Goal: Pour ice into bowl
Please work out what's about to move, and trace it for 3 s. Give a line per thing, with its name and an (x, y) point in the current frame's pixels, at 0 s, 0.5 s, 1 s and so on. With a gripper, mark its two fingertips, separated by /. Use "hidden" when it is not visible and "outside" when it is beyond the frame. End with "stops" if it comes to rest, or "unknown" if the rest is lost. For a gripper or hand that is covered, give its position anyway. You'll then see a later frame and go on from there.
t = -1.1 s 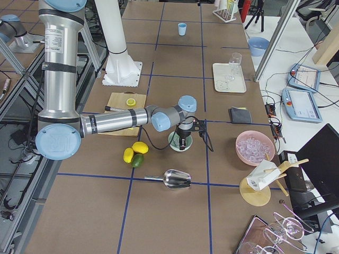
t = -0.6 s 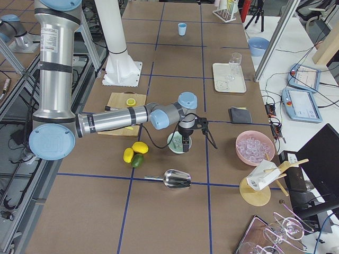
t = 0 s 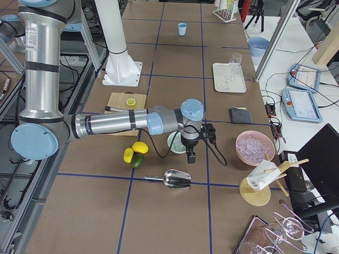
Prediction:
robot's right gripper: (186, 145)/(189, 162) (181, 150)/(182, 168) (180, 154)/(181, 172) (182, 153)/(181, 172) (181, 156)/(180, 174) (184, 154)/(183, 172) (185, 153)/(185, 171)

